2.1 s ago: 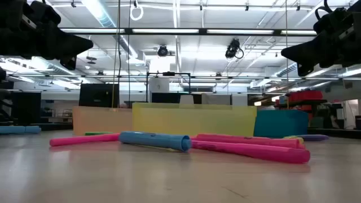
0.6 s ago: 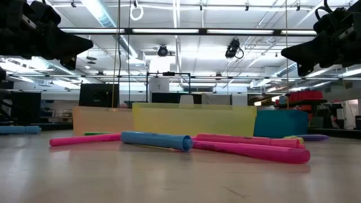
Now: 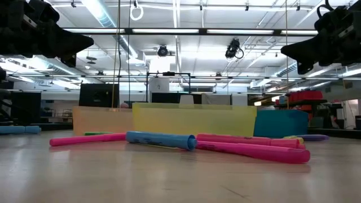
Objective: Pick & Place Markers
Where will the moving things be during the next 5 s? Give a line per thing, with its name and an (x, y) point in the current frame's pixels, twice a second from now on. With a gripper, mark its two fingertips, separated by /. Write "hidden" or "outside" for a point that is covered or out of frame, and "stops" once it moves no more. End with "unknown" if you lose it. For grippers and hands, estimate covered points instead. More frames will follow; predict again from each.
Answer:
robot's left gripper: (94, 44)/(93, 43) outside outside outside outside outside outside outside stops
robot's right gripper: (282, 52)/(281, 53) outside/(289, 1) outside outside outside outside outside/(276, 4) (306, 36)/(296, 47) (314, 81)/(300, 86) (316, 110)/(301, 111) (317, 134)/(303, 132)

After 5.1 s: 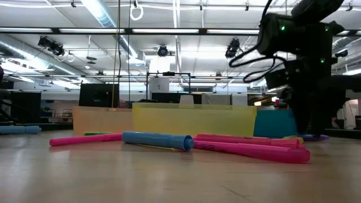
purple marker: (308, 138) (310, 138) (310, 128) (296, 122) (276, 134) (276, 134) (276, 134) (276, 134) (276, 134) (276, 135) (292, 122)
robot's right gripper: (316, 139)/(303, 136) (306, 142)/(300, 140) (306, 138)/(305, 138) (297, 83)/(296, 84) (291, 63)/(290, 64) (283, 94)/(285, 102) (279, 122)/(284, 126) (279, 134)/(283, 136) (281, 139)/(284, 140) (283, 139)/(284, 140) (299, 132)/(300, 133)

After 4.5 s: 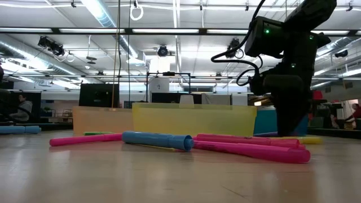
purple marker: (276, 135) (292, 122) (290, 102) (275, 77) (261, 52) (251, 80) (245, 95) hidden hidden hidden hidden
robot's right gripper: (283, 139)/(284, 140) (299, 132)/(300, 133) (319, 76)/(320, 78) (300, 37)/(302, 40) (266, 54)/(268, 55) (259, 82)/(261, 83) (247, 107)/(249, 107) (252, 123)/(253, 123) (254, 128)/(257, 128) (256, 128)/(264, 128) (252, 119)/(260, 120)

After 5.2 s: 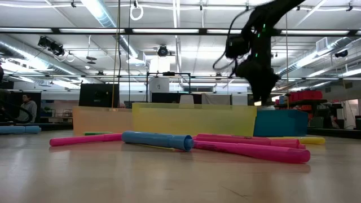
green marker: (99, 134) (99, 134) (99, 134) (99, 134) (99, 134) (99, 134) (99, 134) (99, 134) (99, 134) (99, 128) (113, 90)
robot's left gripper: outside outside outside (104, 39)/(100, 36) (106, 71)/(89, 62) (112, 101)/(97, 99) (105, 125)/(89, 125) (100, 138)/(81, 139) (100, 139)/(91, 140) (97, 134)/(94, 134) (110, 90)/(107, 89)
robot's right gripper: (258, 98)/(264, 100) (284, 44)/(285, 45) (291, 36)/(291, 36) (288, 36)/(288, 36) (285, 35)/(285, 35) (285, 35)/(285, 35) (286, 34)/(286, 35) stops

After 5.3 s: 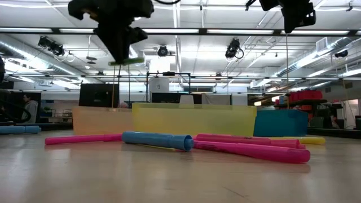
green marker: (126, 61) (146, 42) hidden hidden hidden hidden hidden hidden hidden hidden (232, 8)
robot's left gripper: (123, 63)/(121, 63) (142, 44)/(141, 44) (187, 0)/outside outside outside outside outside outside outside outside outside
robot's right gripper: (289, 32)/(289, 32) (287, 33)/(287, 33) (256, 14)/(256, 15) outside outside outside outside outside outside outside outside/(222, 0)

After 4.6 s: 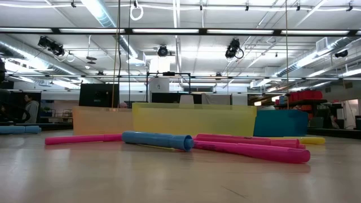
green marker: hidden (232, 8) (251, 40) (257, 70) (252, 88) hidden hidden hidden hidden hidden hidden
robot's left gripper: outside outside (175, 1)/outside (175, 1)/outside (175, 1)/outside (175, 1)/outside (175, 1)/outside (175, 1)/outside (175, 1)/outside (175, 1)/outside (172, 5)/outside
robot's right gripper: outside (226, 7)/(228, 10) (244, 41)/(246, 42) (251, 73)/(252, 74) (245, 93)/(246, 93) (252, 111)/(253, 111) (258, 124)/(259, 124) (255, 127)/(257, 127) (255, 123)/(261, 123) (255, 84)/(259, 85) (274, 54)/(274, 55)

